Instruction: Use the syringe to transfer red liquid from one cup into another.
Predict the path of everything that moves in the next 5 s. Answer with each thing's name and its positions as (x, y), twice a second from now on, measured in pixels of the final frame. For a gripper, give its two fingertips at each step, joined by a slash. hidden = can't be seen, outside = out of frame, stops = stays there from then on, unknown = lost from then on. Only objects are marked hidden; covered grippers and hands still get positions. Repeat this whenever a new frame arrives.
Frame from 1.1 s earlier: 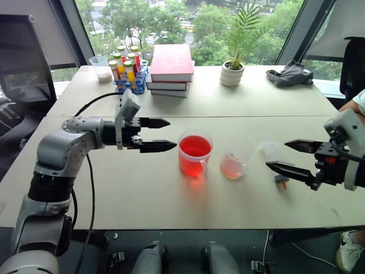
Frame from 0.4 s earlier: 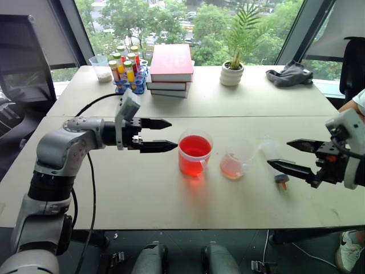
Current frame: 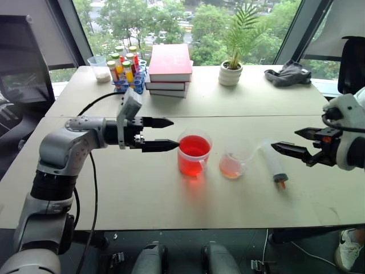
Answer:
clear plastic syringe: (274, 163) (274, 163) (274, 163) (254, 115) (223, 79) (201, 111) (196, 120) stops
left gripper: (174, 123)/(180, 144) (179, 120)/(185, 142) (178, 122)/(185, 143) (177, 114)/(184, 135) (176, 107)/(183, 127) (189, 94)/(195, 117) (201, 92)/(204, 103) (204, 92)/(205, 95) (205, 89)/(206, 92) (206, 86)/(208, 90) (203, 78)/(206, 85)
right gripper: (294, 132)/(271, 145) (275, 148)/(267, 152) (268, 154)/(261, 158) (252, 104)/(240, 108) (229, 67)/(210, 73) (206, 103)/(190, 112) (199, 113)/(184, 122) (198, 115)/(183, 123) stops

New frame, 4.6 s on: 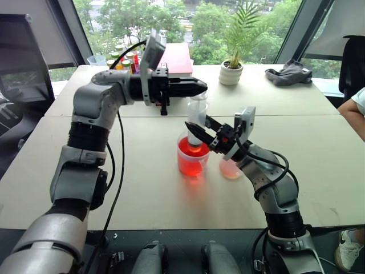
clear plastic syringe: (196, 119) (194, 120) (202, 119) (224, 117) (245, 114) (253, 116) (252, 116) (248, 116) (247, 119) (249, 117) (282, 91)
left gripper: (206, 85)/(208, 88) (203, 76)/(205, 84) (206, 70)/(211, 82) (222, 68)/(228, 84) (237, 66)/(246, 86) (259, 67)/(268, 82) (263, 77)/(268, 82) (258, 79)/(263, 85) (257, 86)/(262, 91) (236, 83)/(242, 101) (205, 102)/(207, 126)
right gripper: (200, 114)/(185, 122) (197, 116)/(183, 125) (205, 117)/(190, 125) (228, 114)/(211, 121) (250, 111)/(232, 117) (258, 112)/(239, 119) (257, 111)/(237, 118) (253, 108)/(234, 116) (252, 110)/(233, 117) (255, 108)/(236, 115) (286, 82)/(268, 86)

